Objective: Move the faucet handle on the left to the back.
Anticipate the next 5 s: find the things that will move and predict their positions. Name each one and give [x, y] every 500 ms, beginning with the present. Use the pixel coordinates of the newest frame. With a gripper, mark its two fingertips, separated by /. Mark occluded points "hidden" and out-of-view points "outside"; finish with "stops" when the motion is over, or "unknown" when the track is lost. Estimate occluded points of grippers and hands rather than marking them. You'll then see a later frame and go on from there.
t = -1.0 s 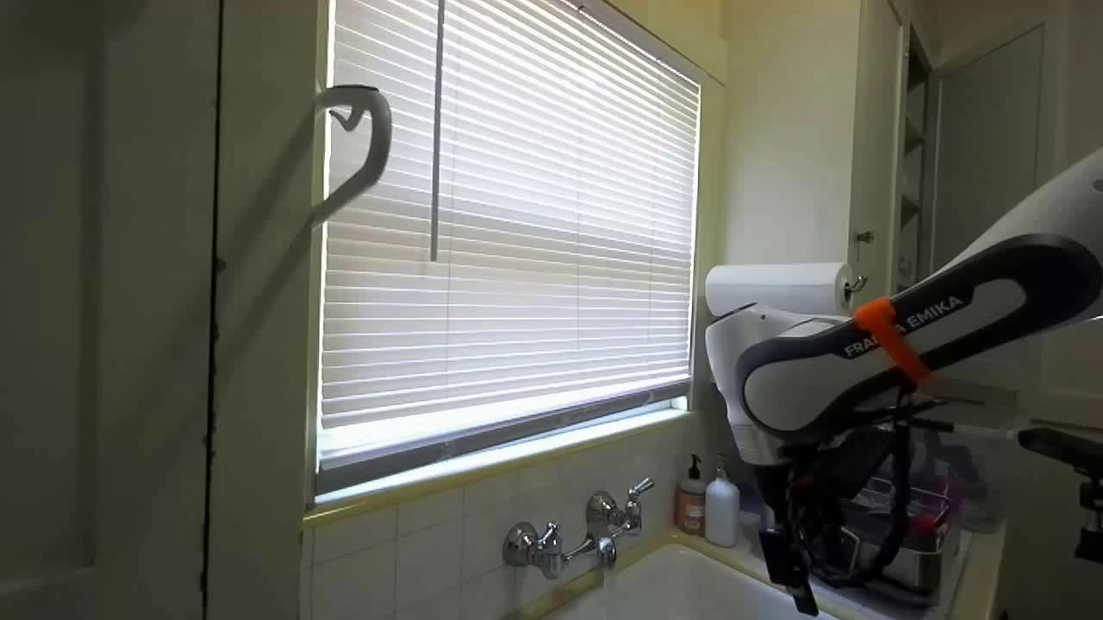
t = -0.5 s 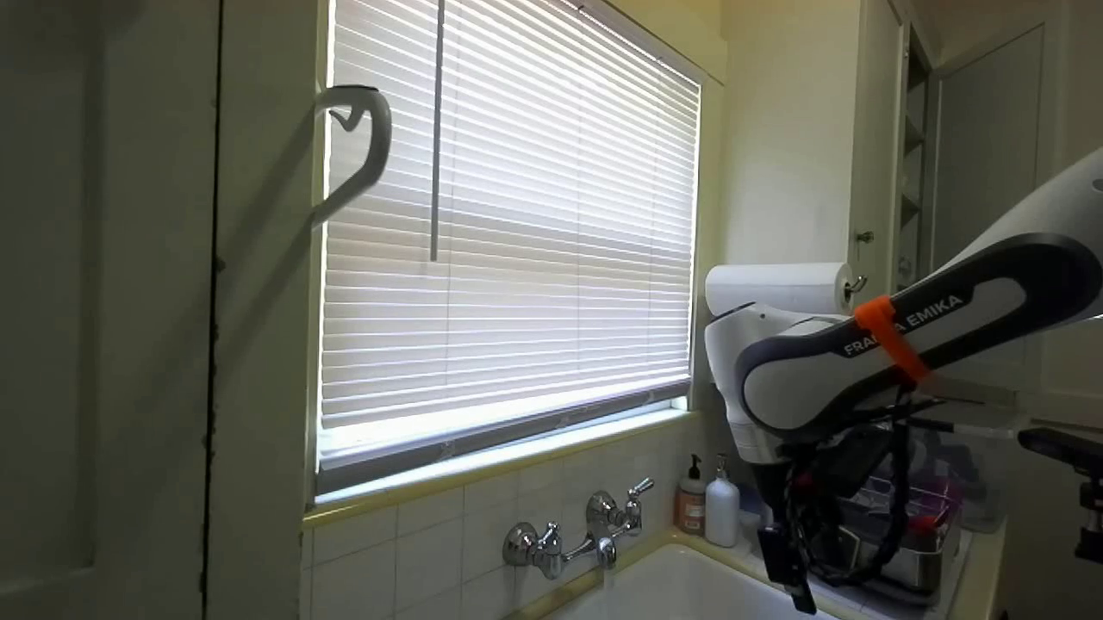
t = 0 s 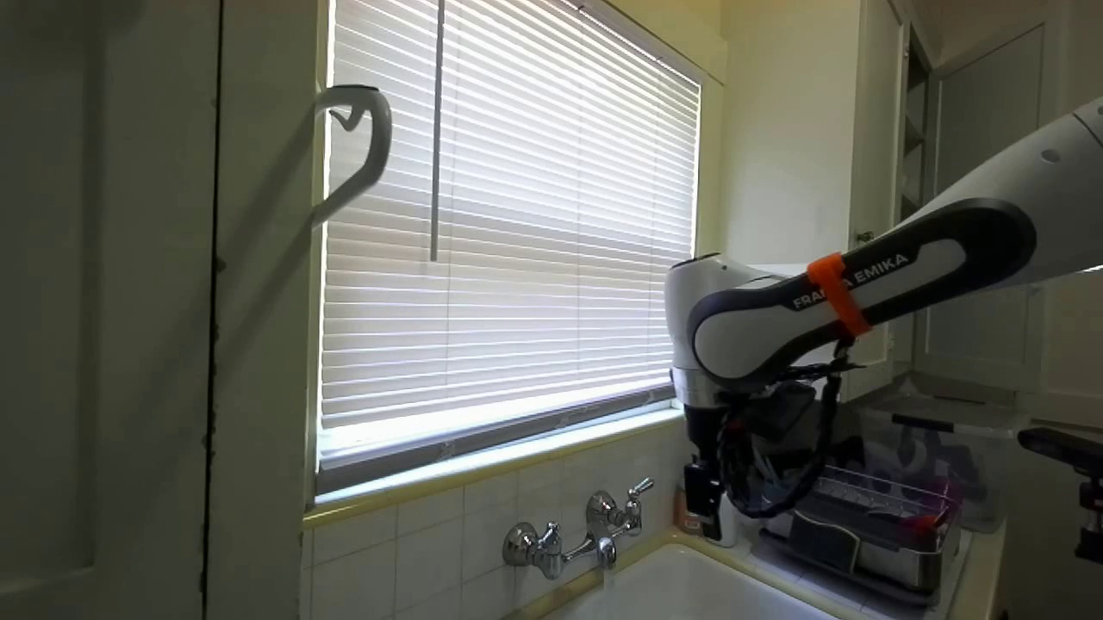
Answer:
gripper: [744, 504]/[718, 538] [644, 494]/[632, 514] [592, 529]/[592, 530] [577, 549]/[577, 549] [565, 549]/[565, 549] [548, 558]/[548, 558] [540, 557]/[539, 557] [532, 554]/[532, 554] [530, 554]/[529, 554] [564, 567]/[564, 567] [669, 521]/[645, 533]

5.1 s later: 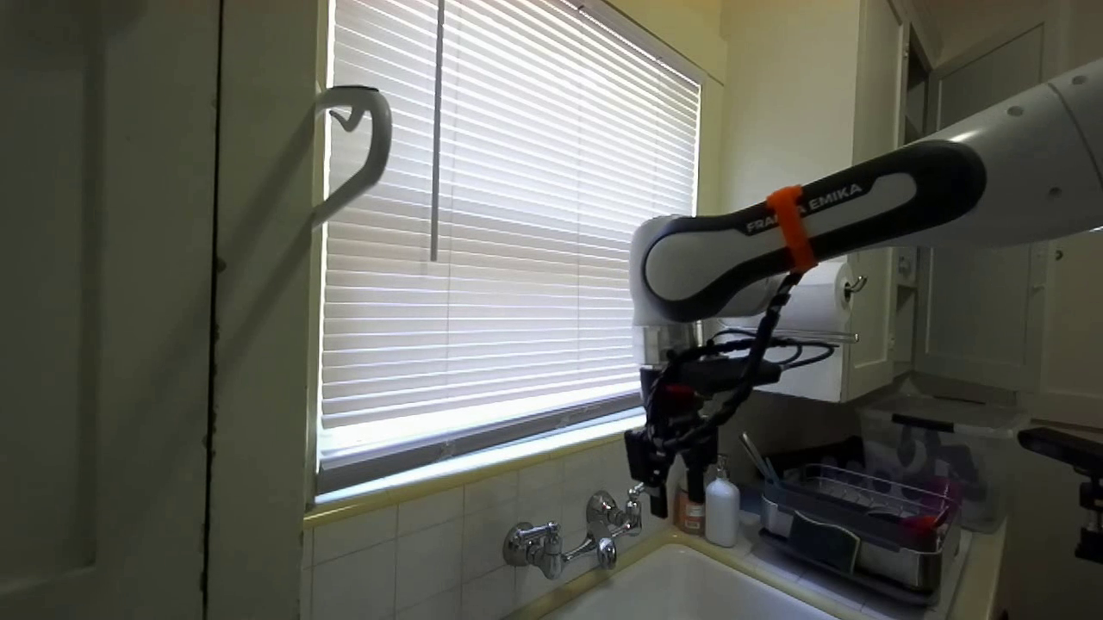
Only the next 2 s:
gripper: [697, 502]/[664, 515] [759, 470]/[704, 482] stops

